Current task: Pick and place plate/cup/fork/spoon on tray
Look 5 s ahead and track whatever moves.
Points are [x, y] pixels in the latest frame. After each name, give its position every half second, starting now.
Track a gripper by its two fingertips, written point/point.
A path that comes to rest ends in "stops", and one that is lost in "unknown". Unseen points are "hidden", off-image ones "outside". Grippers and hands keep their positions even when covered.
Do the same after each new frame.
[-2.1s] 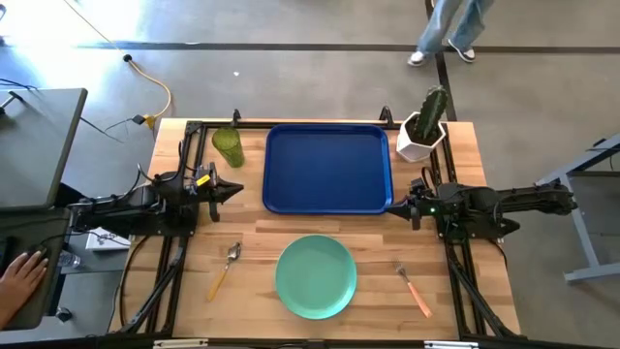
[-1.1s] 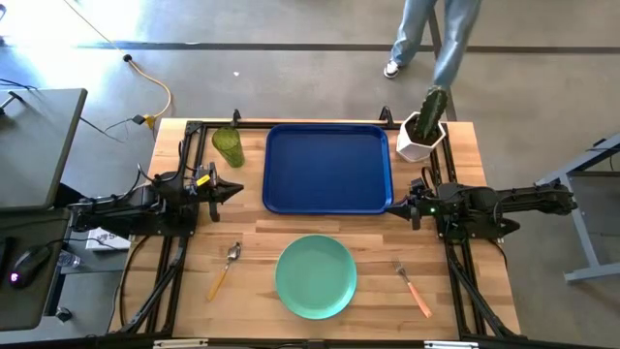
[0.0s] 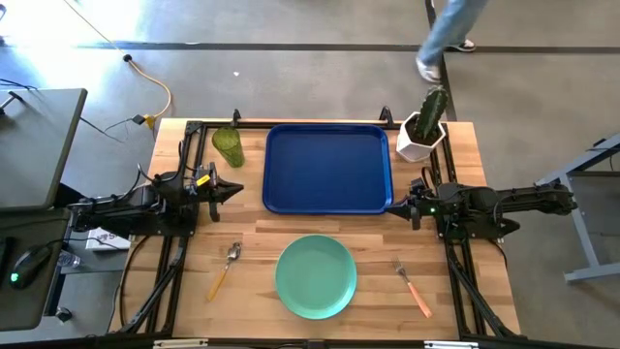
robot's left gripper: [244, 188]/[244, 188] [244, 188]/[244, 188] [244, 188]/[244, 188] [244, 187]/[244, 187] [244, 186]/[244, 187] [239, 168]/[240, 171] [231, 151]/[234, 155] [228, 136]/[232, 141] [231, 126]/[236, 129] [230, 132]/[234, 135] [233, 138]/[238, 141]

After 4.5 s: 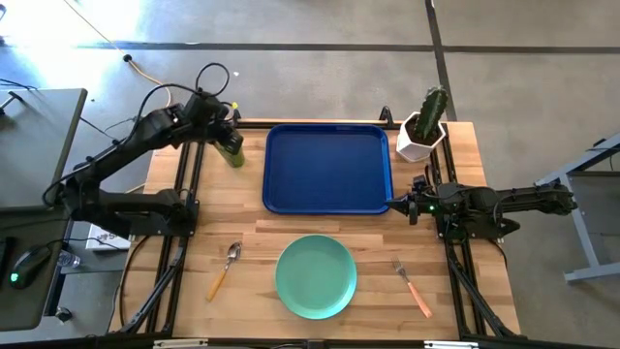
green translucent cup: [229, 147] [229, 147] [229, 147] [229, 147] [228, 147] [228, 145] [229, 143] [236, 135] [245, 120] [258, 106] [272, 111]
robot's left gripper: [230, 132]/[234, 135] [233, 138]/[238, 141] [233, 138]/[238, 140] [233, 139]/[239, 141] [234, 141]/[239, 143] [236, 143]/[239, 144] [238, 143]/[238, 144] [237, 139]/[237, 139] [246, 127]/[246, 128] [254, 111]/[255, 112] [273, 121]/[274, 122]
robot's right gripper: [384, 203]/[384, 203] [385, 203]/[385, 203] [385, 203]/[385, 203] [385, 203]/[385, 203] [385, 203]/[385, 203] [385, 204]/[385, 204] [385, 202]/[385, 202] [385, 198]/[385, 198] [386, 193]/[386, 193] stops

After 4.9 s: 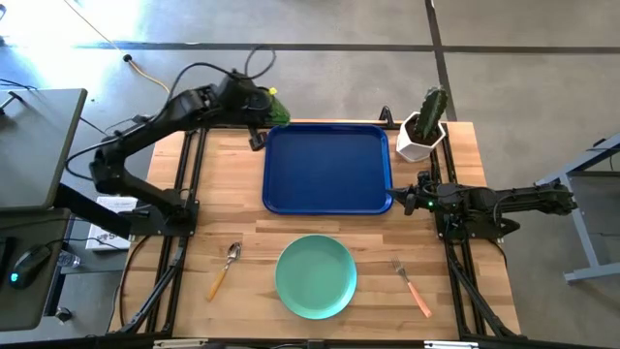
green translucent cup: [270, 108] [278, 127] stops
robot's left gripper: [271, 119]/[271, 119] [280, 131]/[280, 131] [283, 136]/[284, 136] [284, 136]/[284, 136] [284, 137]/[285, 137] [285, 134]/[287, 137] [286, 133]/[288, 137] [285, 122]/[289, 127] [283, 120]/[286, 125] [271, 135]/[274, 140] [271, 155]/[274, 160]

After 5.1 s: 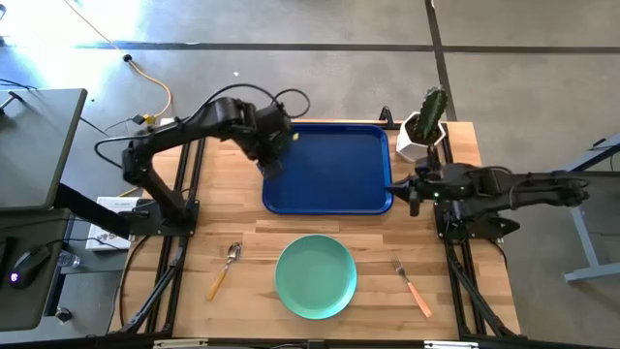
teal round plate: [316, 276] [316, 276] [316, 276] [316, 276] [316, 276] [316, 276] [316, 277] [317, 277] [317, 269] [315, 233] [320, 188]
robot's left gripper: [267, 160]/[270, 165] [263, 173]/[266, 178] [261, 187]/[263, 193] stops
robot's right gripper: [383, 189]/[383, 189] [366, 209]/[366, 209] [351, 236]/[351, 236] [347, 249]/[349, 246] [343, 251]/[347, 246] [343, 253]/[347, 248] [344, 251]/[345, 250] [344, 251]/[344, 251] [343, 244]/[343, 244] [340, 209]/[340, 209] [348, 166]/[348, 166]

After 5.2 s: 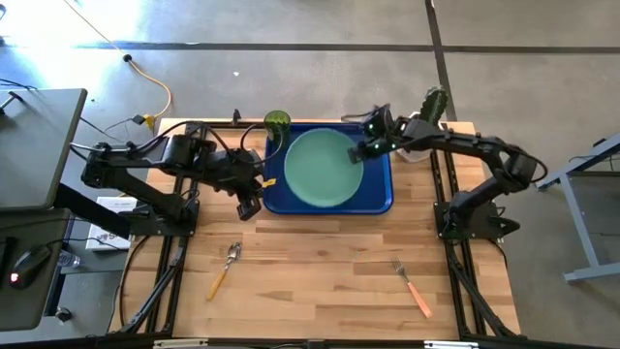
robot's left gripper: [262, 188]/[264, 194] [262, 178]/[265, 184] [262, 177]/[265, 183] [262, 178]/[265, 183] [262, 178]/[265, 183] [262, 178]/[265, 183] [262, 177]/[265, 183] [250, 178]/[257, 187] [234, 194]/[243, 203] [218, 222]/[228, 231] [210, 243]/[221, 250]
robot's right gripper: [356, 154]/[356, 154] [357, 157]/[357, 157] [355, 165]/[355, 165] [355, 165]/[355, 165] [353, 165]/[357, 165] [353, 163]/[357, 163] [355, 159]/[359, 159] [354, 154]/[358, 154] [349, 161]/[353, 160] [344, 177]/[348, 176] [342, 186]/[346, 184]

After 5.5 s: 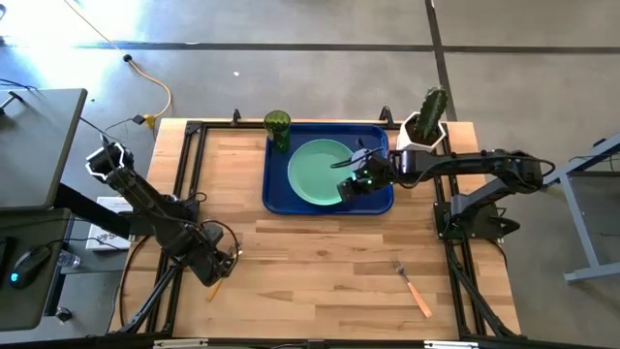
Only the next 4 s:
spoon with yellow-orange handle: [224, 271] [224, 271] [224, 271] [224, 271] [226, 271] [235, 270] [266, 258] [290, 246] [306, 242]
robot's left gripper: [207, 257]/[218, 262] [212, 267]/[223, 271] [215, 269]/[226, 273] [217, 270]/[223, 272] [220, 272]/[223, 273] [239, 275]/[241, 276] [268, 262]/[270, 263] [289, 244]/[291, 245] [308, 243]/[310, 244]
robot's right gripper: [342, 192]/[345, 190] [341, 198]/[345, 196] [341, 197]/[345, 196] [341, 197]/[345, 195] [341, 197]/[345, 195] [341, 197]/[344, 195] [341, 186]/[344, 184] [357, 175]/[360, 173] [368, 176]/[371, 173]

